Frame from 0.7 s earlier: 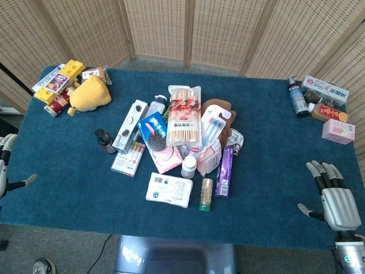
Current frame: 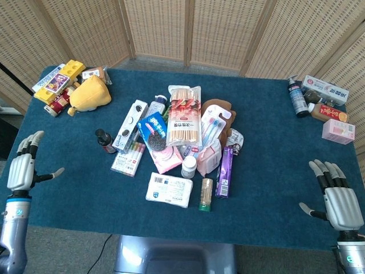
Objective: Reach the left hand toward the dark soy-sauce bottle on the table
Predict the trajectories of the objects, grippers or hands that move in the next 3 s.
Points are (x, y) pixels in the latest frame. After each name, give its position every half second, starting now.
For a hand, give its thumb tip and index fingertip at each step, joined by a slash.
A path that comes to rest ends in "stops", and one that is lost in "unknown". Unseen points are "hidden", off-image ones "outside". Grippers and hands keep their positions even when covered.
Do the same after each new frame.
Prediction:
dark soy-sauce bottle: (106, 142) (106, 142) (106, 142) (106, 142) (102, 143) (96, 134) (92, 128)
left robot hand: (64, 168)/(44, 132) (91, 159)/(70, 123) (108, 154)/(87, 121) (118, 151)/(100, 117) (117, 145)/(109, 137) (115, 135)/(105, 128) (113, 128)/(102, 120)

